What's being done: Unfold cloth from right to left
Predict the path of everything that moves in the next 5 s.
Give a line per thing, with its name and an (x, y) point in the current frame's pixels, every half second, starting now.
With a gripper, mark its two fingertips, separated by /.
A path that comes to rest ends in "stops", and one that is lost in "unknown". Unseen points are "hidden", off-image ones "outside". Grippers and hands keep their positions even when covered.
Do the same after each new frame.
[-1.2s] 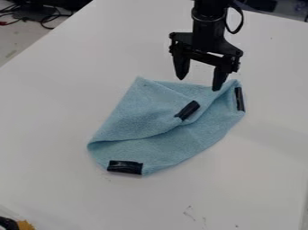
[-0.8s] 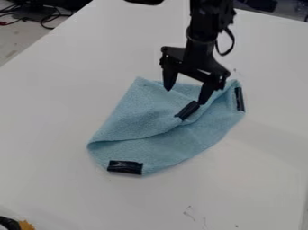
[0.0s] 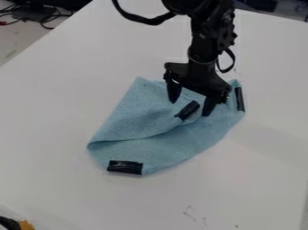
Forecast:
black robot gripper: (173, 103)/(205, 116) (172, 100)/(196, 110) (171, 98)/(194, 107) (170, 98)/(199, 110) (172, 100)/(198, 109) (173, 101)/(196, 109) (174, 100)/(202, 110) (176, 102)/(203, 111) (180, 103)/(196, 109) (179, 103)/(186, 105) (143, 86)/(149, 87)

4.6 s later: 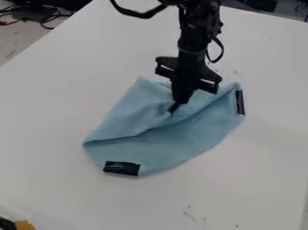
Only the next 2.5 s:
light blue cloth with black tape: (164, 124) (160, 124) (145, 120) (137, 122) stops
black robot gripper: (178, 102)/(183, 104) (135, 81)/(140, 83) (82, 73)/(88, 75) (74, 70)/(80, 72) (64, 72)/(87, 78) (75, 66)/(108, 77)

